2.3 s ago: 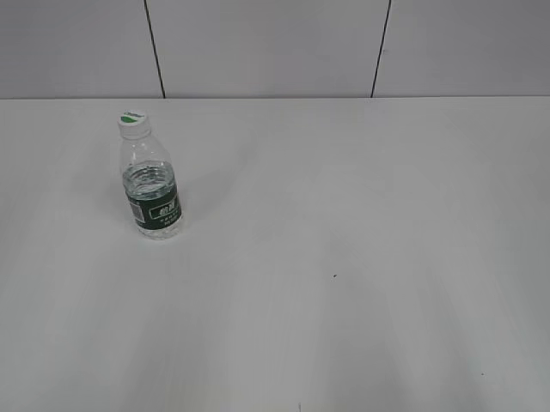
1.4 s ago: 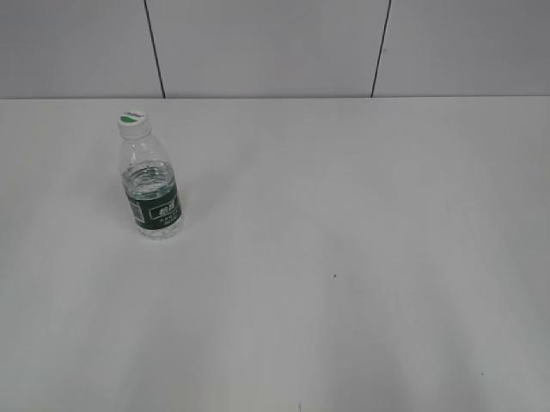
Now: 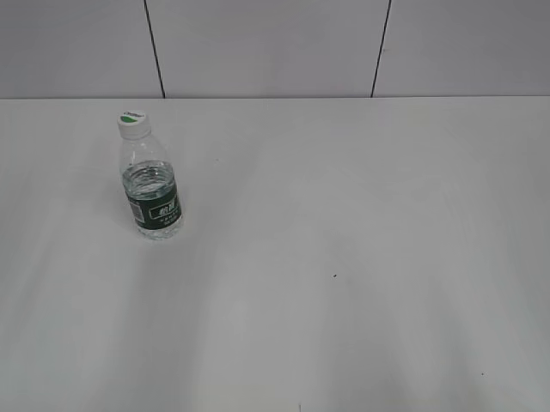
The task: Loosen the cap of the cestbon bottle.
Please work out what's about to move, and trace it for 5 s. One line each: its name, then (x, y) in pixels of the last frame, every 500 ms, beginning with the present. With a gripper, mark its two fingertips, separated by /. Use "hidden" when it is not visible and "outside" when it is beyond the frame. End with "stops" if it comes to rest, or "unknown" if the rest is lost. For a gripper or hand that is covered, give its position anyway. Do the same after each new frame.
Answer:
clear water bottle with green label: (150, 183) (150, 183) (150, 183) (150, 182) (147, 178) (150, 183) (150, 183) (150, 183) (151, 177) (183, 187) (231, 198)
white and green bottle cap: (134, 124) (134, 124) (134, 124) (134, 122) (132, 116) (133, 124) (133, 124) (133, 124) (137, 117) (175, 126) (228, 135)
robot's left gripper: outside outside (44, 150)/(83, 167) (119, 188)/(146, 206) (115, 167)/(144, 181) (125, 197)/(156, 214) (136, 196)/(166, 213) (166, 174)/(193, 193) (172, 173)/(191, 187) (192, 188)/(207, 205) (267, 204)/(278, 229)

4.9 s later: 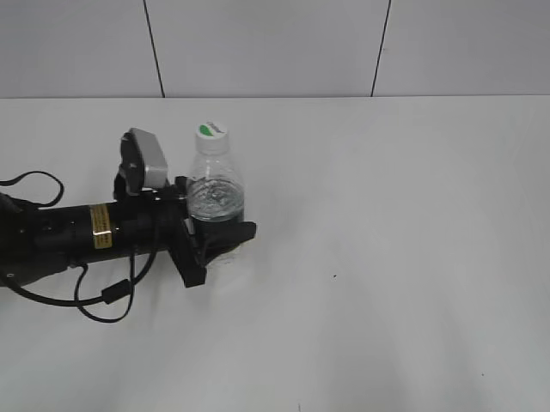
clear water bottle with green label: (216, 199) (280, 196) (290, 204) (291, 212) (292, 214) (295, 220) (296, 221) stops
white and green bottle cap: (211, 136) (279, 132) (291, 142) (292, 151) (293, 150) (298, 156) (299, 157) (300, 158) (300, 159) (303, 161) (305, 162)
robot's left gripper: (240, 199)/(251, 222) (310, 196)/(323, 222) (316, 204)/(329, 228) (316, 213)/(330, 235) (315, 216)/(330, 237) (321, 225)/(333, 248) stops
robot's right gripper: outside outside outside outside outside outside outside (504, 59)/outside (345, 98)/(398, 106) (289, 127)/(336, 131) (287, 142)/(326, 144)

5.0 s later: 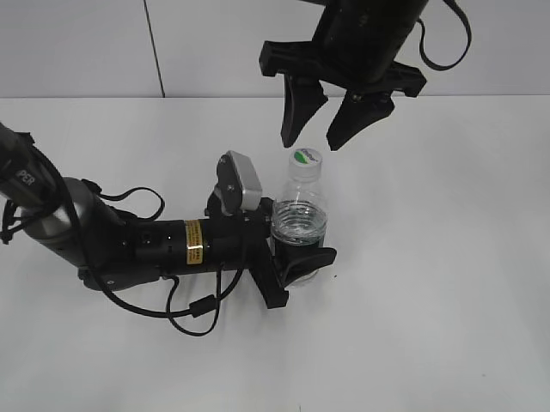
robot's right gripper: (287, 142)/(326, 144) (285, 149)/(323, 151) (281, 162)/(315, 162) (289, 163)/(315, 162) (295, 169)/(309, 156) (302, 172)/(303, 153) (312, 172)/(304, 151) (315, 172)/(305, 150) (305, 177)/(299, 143) (276, 144)/(309, 130) (276, 148)/(320, 147)

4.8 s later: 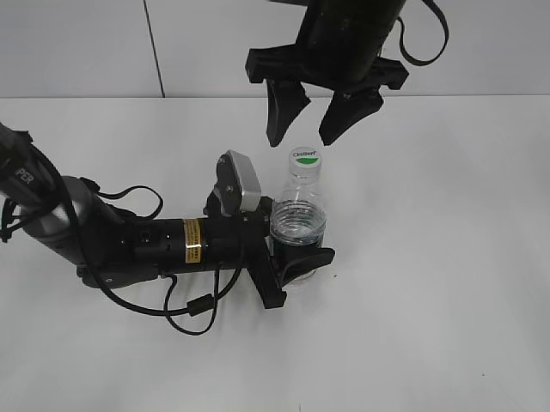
robot's right gripper: (275, 141)/(318, 140) (276, 161)/(320, 161) (280, 159)/(321, 158) (291, 167)/(322, 166) (295, 168)/(319, 164) (304, 174)/(311, 157) (310, 175)/(305, 154) (307, 174)/(300, 153) (308, 180)/(299, 151) (302, 171)/(301, 137) (290, 147)/(321, 129)

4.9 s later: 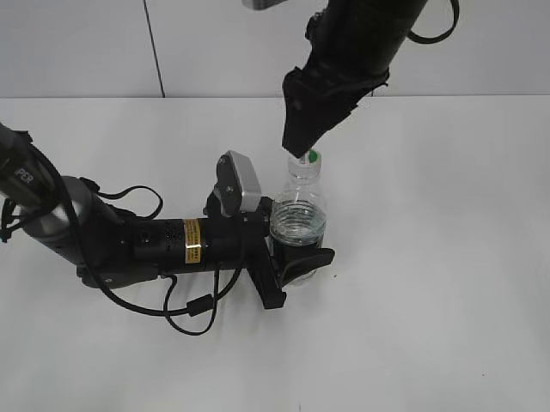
white and green bottle cap: (304, 161) (304, 161) (304, 161) (304, 161) (304, 161) (307, 161) (306, 162) (304, 162) (304, 161) (304, 156) (304, 142)
robot's right gripper: (296, 150)/(319, 126) (280, 138)/(325, 137) (284, 147)/(330, 148) (288, 152)/(334, 152) (284, 162)/(329, 160) (290, 163)/(317, 162) (294, 169)/(311, 156) (298, 171)/(304, 152) (303, 170)/(299, 150) (303, 171)/(299, 150) (299, 151)/(297, 131)

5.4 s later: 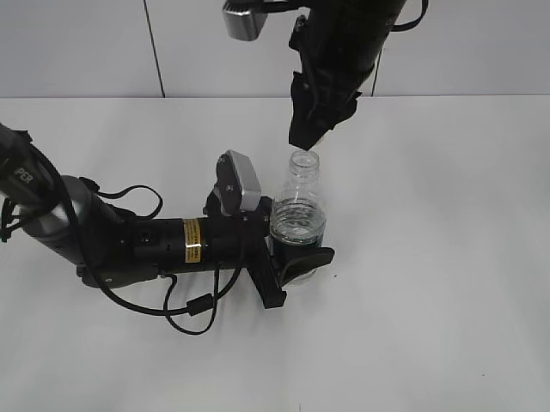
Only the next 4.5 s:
white and green bottle cap: (307, 134) (346, 117) (466, 135) (492, 184) (485, 202) (482, 204) (481, 207) stops
robot's left gripper: (322, 228)/(334, 254) (322, 228)/(334, 253) (321, 226)/(333, 250) (321, 225)/(333, 250) (321, 225)/(333, 250) (321, 225)/(333, 250) (321, 225)/(333, 250) (321, 224)/(333, 248) (319, 220)/(332, 243) (315, 221)/(331, 247)
robot's right gripper: (300, 143)/(302, 123) (329, 124)/(344, 109) (447, 139)/(468, 135) (482, 194)/(504, 194) (471, 205)/(492, 206) (470, 205)/(491, 205) (464, 205)/(496, 205) (468, 170)/(501, 170) stops

